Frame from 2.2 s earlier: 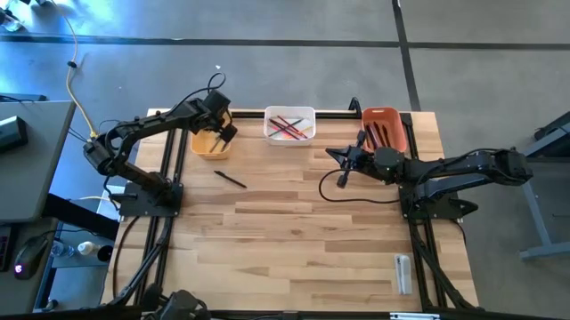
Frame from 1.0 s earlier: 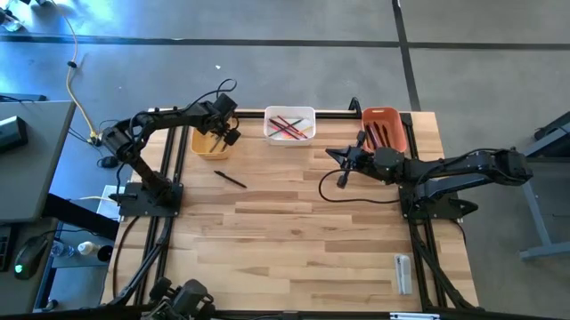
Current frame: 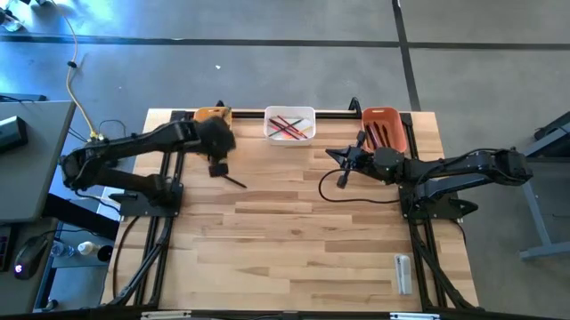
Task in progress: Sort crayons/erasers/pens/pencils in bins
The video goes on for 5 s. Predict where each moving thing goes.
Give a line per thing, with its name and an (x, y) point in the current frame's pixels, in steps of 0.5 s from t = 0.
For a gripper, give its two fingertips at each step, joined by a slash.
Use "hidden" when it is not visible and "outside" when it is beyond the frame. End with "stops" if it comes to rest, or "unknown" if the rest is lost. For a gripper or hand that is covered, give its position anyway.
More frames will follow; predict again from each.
black pen: (230, 180) (230, 180) hidden hidden hidden (249, 178) (249, 178) (249, 178) (249, 178) (253, 180) (270, 201)
robot's left gripper: (228, 147)/(229, 149) (232, 184)/(232, 184) (242, 184)/(241, 190) (246, 181)/(244, 187) (245, 187)/(244, 188) (264, 179)/(264, 180) (241, 178)/(241, 178) (231, 176)/(232, 182) (232, 178)/(233, 183) (235, 185)/(235, 185) (256, 203)/(256, 203)
robot's right gripper: (326, 150)/(326, 150) (326, 151)/(326, 151) (326, 151)/(326, 151) (326, 151)/(326, 151) (326, 152)/(326, 152) (325, 154)/(325, 154) (324, 159)/(324, 159) (324, 159)/(324, 159) (324, 159)/(324, 159) (324, 163)/(324, 163) (316, 201)/(317, 196)

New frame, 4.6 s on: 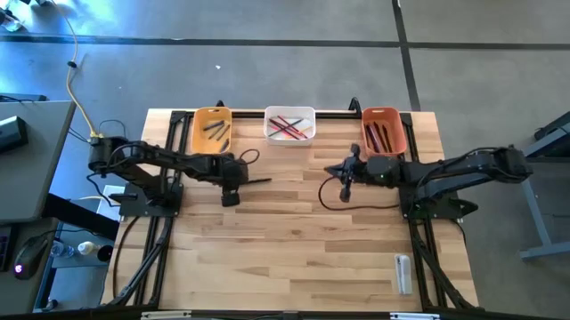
black pen: (255, 181) (274, 205) (274, 207) (271, 207) (255, 201) (272, 205) (276, 208) (278, 209) (280, 211) (306, 181) (354, 137)
robot's left gripper: (237, 187)/(238, 187) (258, 206)/(258, 206) (264, 211)/(264, 211) (252, 201)/(252, 202) (254, 200)/(254, 201) (256, 200)/(256, 200) (260, 200)/(260, 200) (263, 196)/(263, 196) (271, 174)/(271, 174) (251, 160)/(251, 160) (247, 159)/(247, 159)
robot's right gripper: (324, 168)/(324, 168) (313, 208)/(314, 200) (296, 217)/(298, 205) (295, 219)/(296, 207) (295, 220)/(296, 208) (289, 208)/(291, 197) (292, 217)/(295, 206) (285, 216)/(286, 214) (288, 213)/(288, 212) (305, 193)/(305, 191) (364, 145)/(366, 144)

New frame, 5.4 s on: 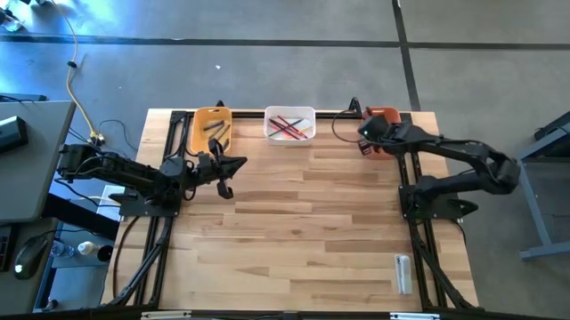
black pen: (372, 122) hidden hidden hidden (377, 136) stops
robot's left gripper: (247, 159)/(247, 159) (247, 159)/(247, 159) (248, 160)/(248, 160) (248, 160)/(248, 160) (248, 160)/(248, 160) (248, 160)/(248, 160) (250, 167)/(250, 167) (247, 173)/(247, 173) (233, 172)/(233, 172) (225, 171)/(225, 171) (220, 168)/(220, 168)
robot's right gripper: (380, 135)/(381, 135) (384, 134)/(385, 134) (378, 140)/(379, 139) (375, 141)/(379, 140) (374, 132)/(380, 129) (373, 128)/(373, 128) (338, 165)/(338, 165) (346, 182)/(346, 182) (354, 180)/(354, 180) (361, 171)/(361, 171) (365, 152)/(365, 152)

